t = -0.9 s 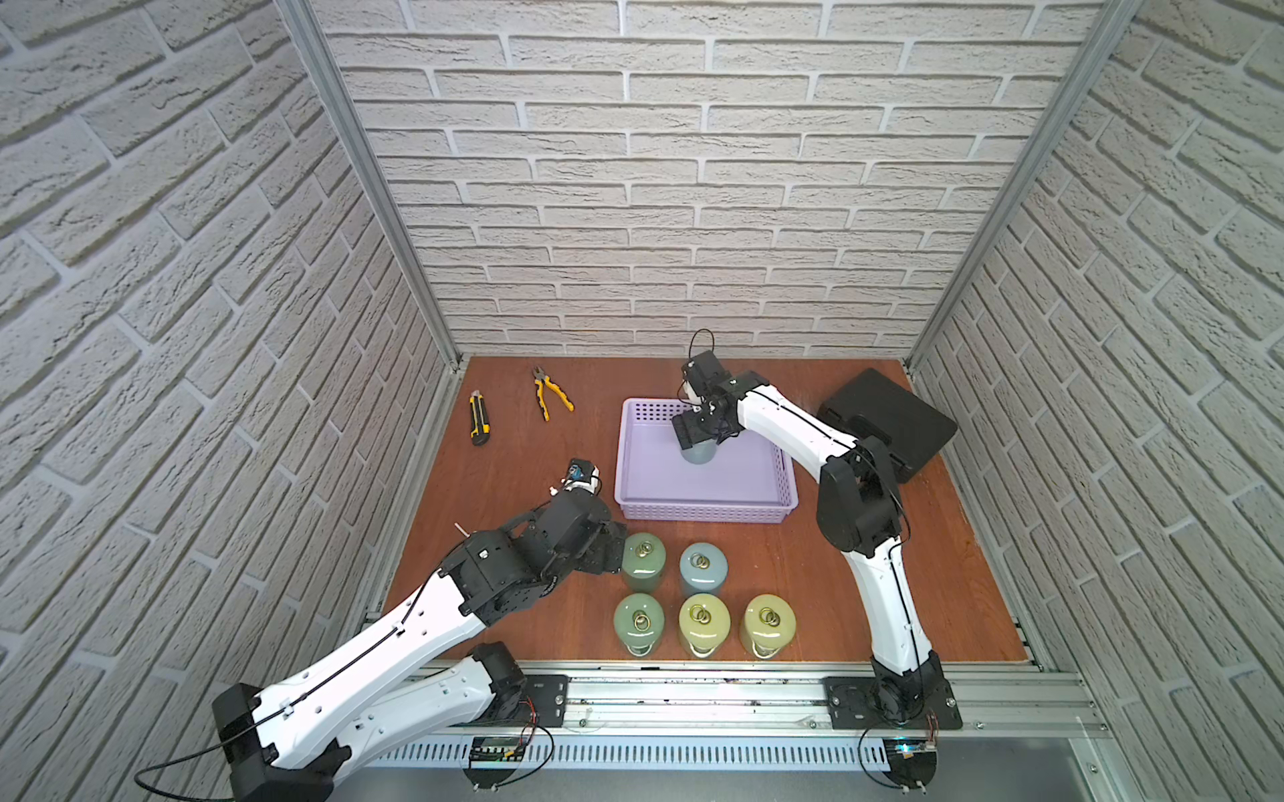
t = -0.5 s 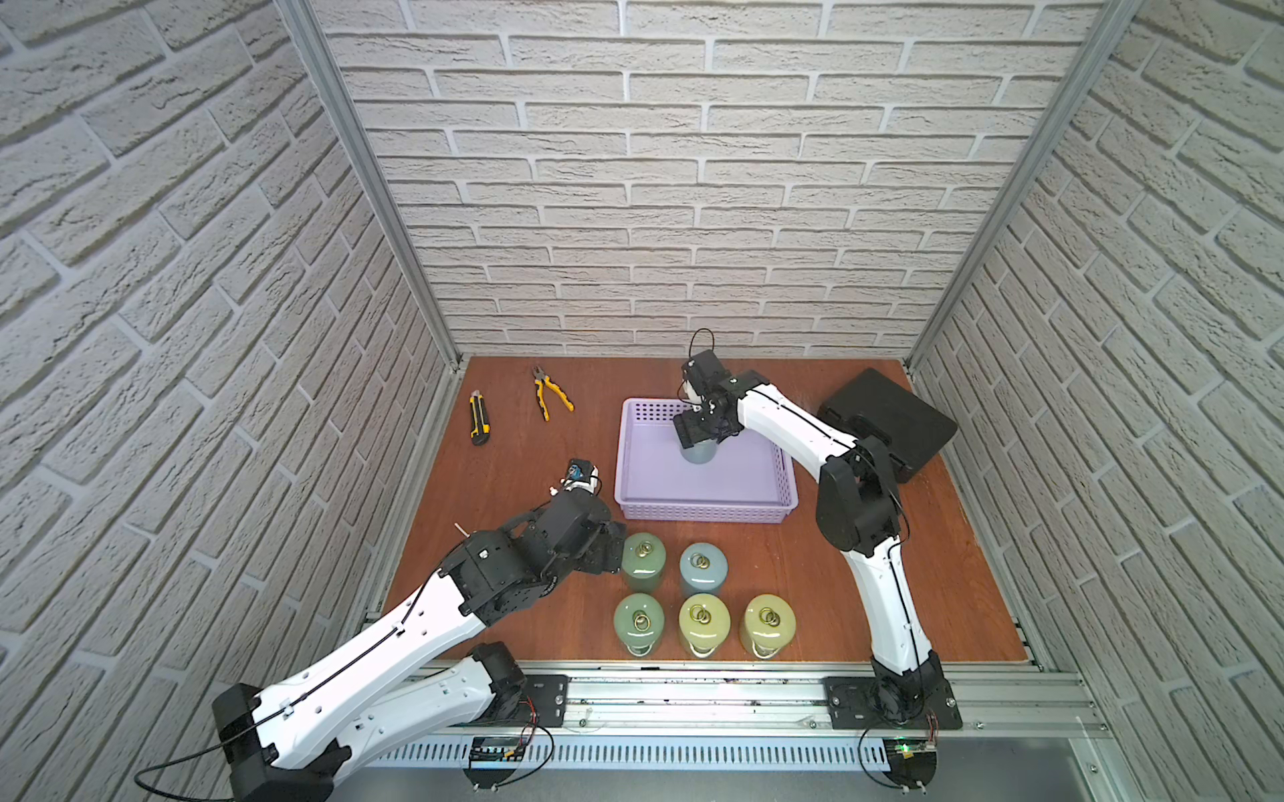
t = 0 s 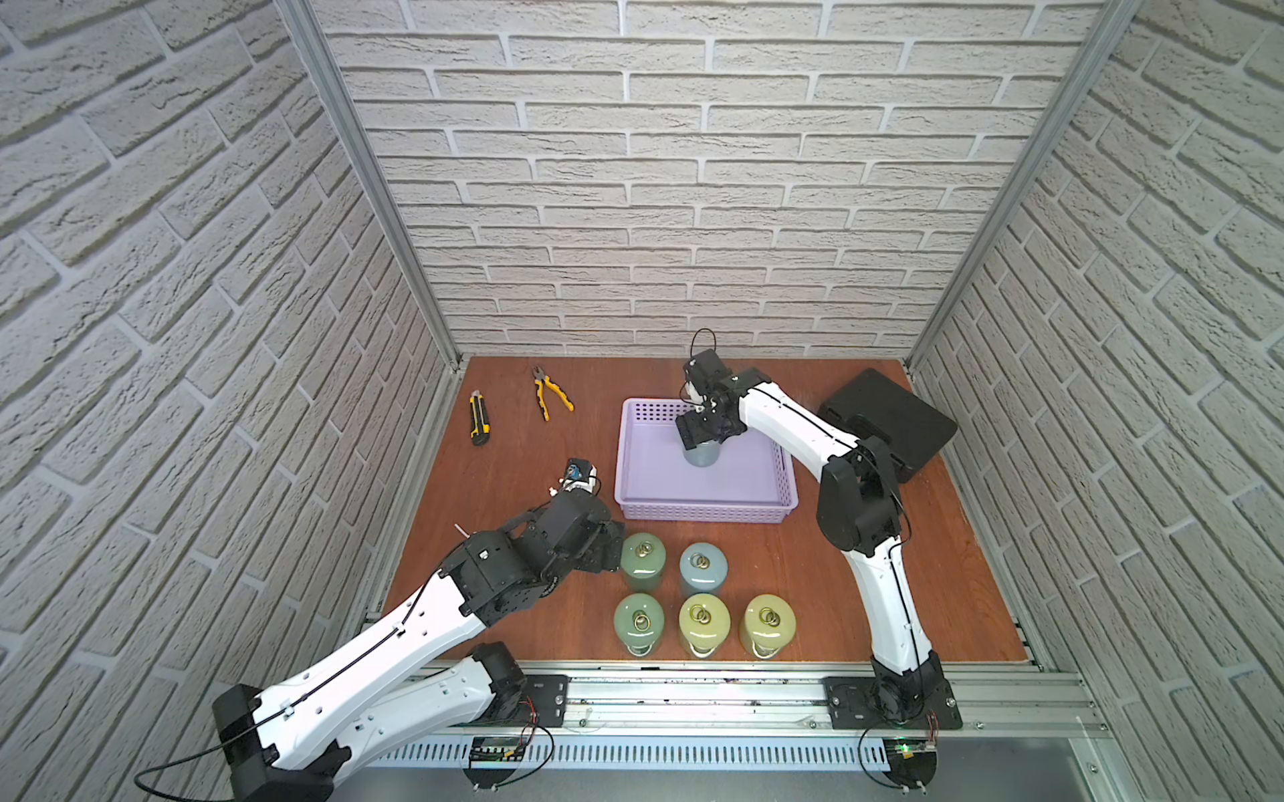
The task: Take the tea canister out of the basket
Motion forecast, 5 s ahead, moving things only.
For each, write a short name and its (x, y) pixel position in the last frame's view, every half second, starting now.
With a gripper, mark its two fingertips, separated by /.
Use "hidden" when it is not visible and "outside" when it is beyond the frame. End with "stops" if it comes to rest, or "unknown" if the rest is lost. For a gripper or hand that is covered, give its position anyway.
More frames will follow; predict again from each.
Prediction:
pale blue tea canister: (702, 445) (710, 435) (724, 433) (745, 459) (764, 486) (768, 520) (767, 541) (764, 549) stops
robot's right gripper: (688, 436)/(723, 426) (697, 424)/(734, 415) (712, 424)/(752, 415) (734, 446)/(776, 436) (751, 480)/(794, 469) (757, 514)/(800, 503) (753, 538)/(796, 525) (748, 543)/(792, 533) (739, 549)/(782, 539) stops

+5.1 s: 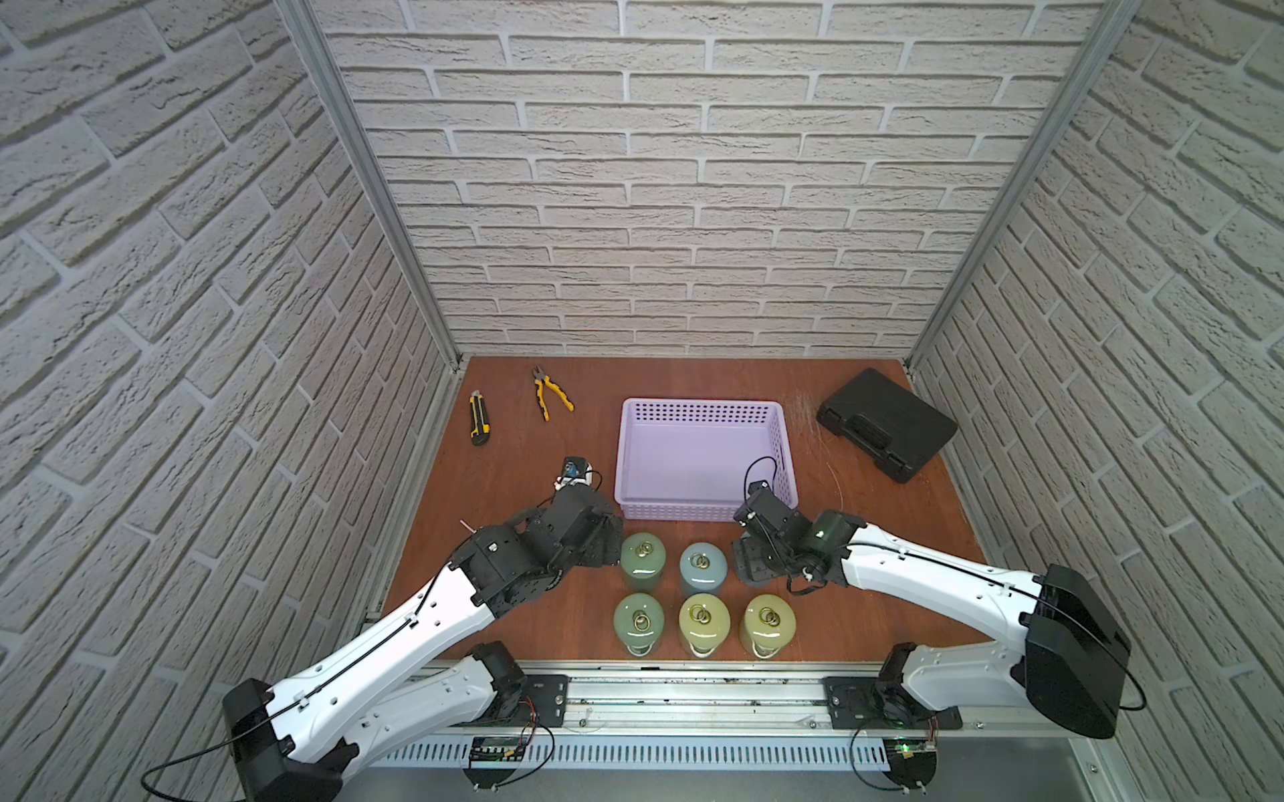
robot's left gripper: (558, 522)/(615, 526) (558, 522)/(615, 526) (558, 523)/(614, 527) (560, 504)/(617, 515) (526, 471)/(583, 483) (475, 466)/(535, 470) (484, 483)/(534, 482) (496, 476)/(542, 476) stops
robot's right gripper: (737, 557)/(780, 548) (737, 558)/(780, 550) (735, 552)/(785, 545) (741, 515)/(794, 507) (789, 482)/(847, 472) (836, 478)/(896, 476) (822, 480)/(875, 482) (819, 463)/(870, 466) stops

